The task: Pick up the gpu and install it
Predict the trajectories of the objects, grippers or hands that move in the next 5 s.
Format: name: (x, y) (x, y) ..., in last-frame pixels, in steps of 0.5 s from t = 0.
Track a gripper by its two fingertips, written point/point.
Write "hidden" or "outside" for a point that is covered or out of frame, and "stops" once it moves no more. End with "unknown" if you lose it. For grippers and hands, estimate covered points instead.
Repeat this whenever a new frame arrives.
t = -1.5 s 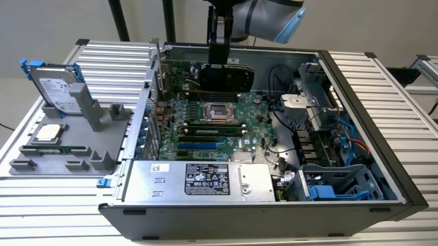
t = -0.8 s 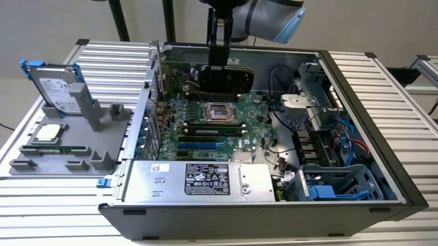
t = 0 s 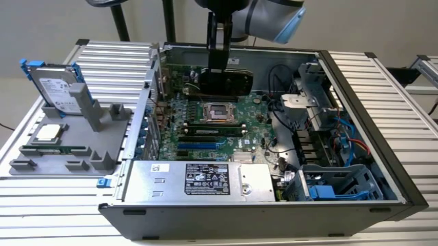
graphics card: (204, 81) (205, 82) (206, 83) (207, 84) (207, 85) (208, 86) (208, 87) stops
gripper: (215, 78)/(215, 78) (215, 80)/(215, 80) (215, 81)/(215, 81) (217, 82)/(217, 82) (218, 83)/(218, 83) (218, 84)/(218, 84) (218, 85)/(218, 85) stops

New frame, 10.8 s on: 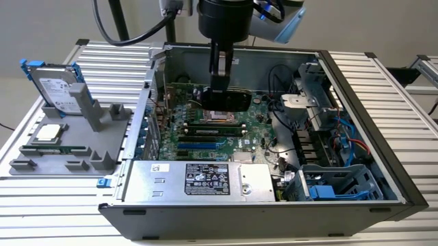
graphics card: (207, 97) (206, 98) (205, 99) (205, 101) (205, 102) (205, 104) (205, 105) (205, 107) (204, 109) stops
gripper: (216, 96)/(216, 96) (216, 97)/(216, 97) (215, 99)/(215, 99) (215, 100)/(215, 100) (215, 102)/(215, 102) (214, 103)/(214, 103) (214, 105)/(214, 105) (214, 107)/(214, 107) (214, 108)/(214, 108) stops

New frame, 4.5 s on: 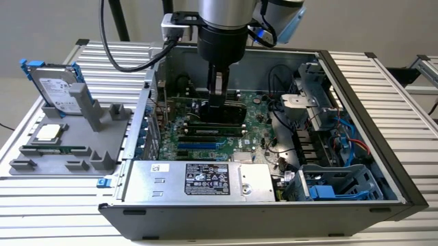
graphics card: (203, 110) (203, 111) (203, 112) (203, 112) (203, 114) (203, 115) (203, 118) (203, 120) (202, 123) (202, 125) (201, 127)
gripper: (213, 110)/(213, 110) (213, 110)/(213, 110) (213, 111)/(213, 111) (213, 112)/(213, 112) (213, 113)/(213, 113) (212, 115)/(212, 115) (212, 118)/(212, 118) (212, 120)/(212, 120) (212, 121)/(212, 121) (212, 124)/(212, 124) (211, 127)/(211, 127)

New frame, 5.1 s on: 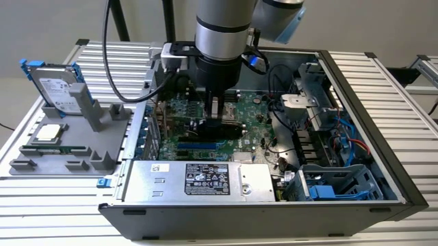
graphics card: (201, 127) (200, 128) (198, 128) (197, 128) (194, 129) (193, 130) (191, 131) (189, 133) stops
gripper: (211, 128)/(211, 128) (210, 128)/(210, 128) (209, 129)/(209, 129) (207, 129)/(207, 129) (205, 130)/(205, 130) (204, 132)/(204, 132) (202, 133)/(202, 133) (201, 133)/(201, 133) stops

